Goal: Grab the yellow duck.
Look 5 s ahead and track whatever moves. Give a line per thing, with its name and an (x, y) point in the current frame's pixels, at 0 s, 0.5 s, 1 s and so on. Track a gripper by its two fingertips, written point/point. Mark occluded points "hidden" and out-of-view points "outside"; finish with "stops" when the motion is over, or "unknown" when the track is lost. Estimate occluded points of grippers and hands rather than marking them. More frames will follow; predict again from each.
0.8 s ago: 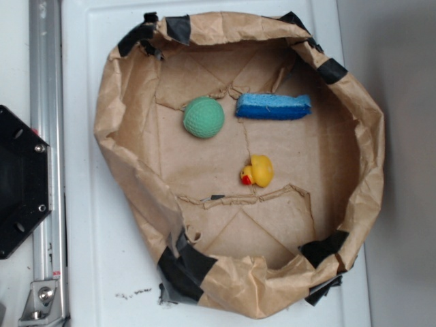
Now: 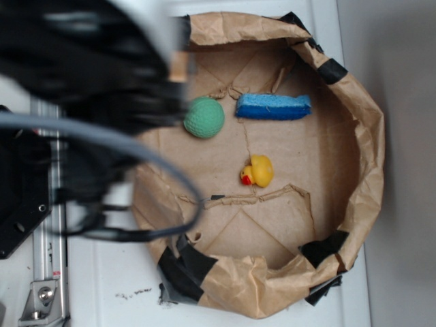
yellow rubber duck: (258, 171) hidden hidden hidden hidden (263, 175) (268, 174) hidden (268, 176) hidden (232, 150)
black robot gripper: (178, 68)/(133, 181) (231, 83)/(192, 183) (267, 94)/(233, 182) (278, 98)/(246, 178) (277, 106)/(246, 177) (273, 114)/(243, 176) (291, 123)/(265, 182) (282, 129)/(253, 192) (271, 118)/(241, 184) (282, 128)/(254, 190) (276, 143)/(252, 204)

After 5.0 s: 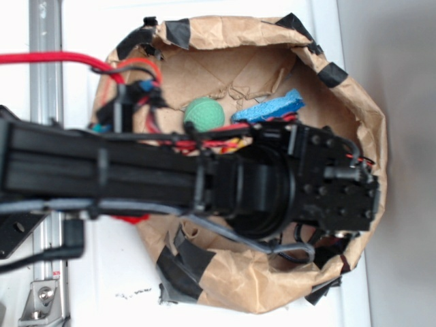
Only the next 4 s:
yellow rubber duck: (232, 150) hidden hidden hidden hidden hidden hidden hidden (267, 157)
black robot gripper: (276, 143)/(252, 204) (262, 124)/(235, 188) (250, 115)/(221, 180) (241, 119)/(213, 183) (235, 116)/(208, 179) (229, 113)/(202, 175) (228, 119)/(206, 170) (225, 131)/(211, 162) (258, 140)/(245, 168)

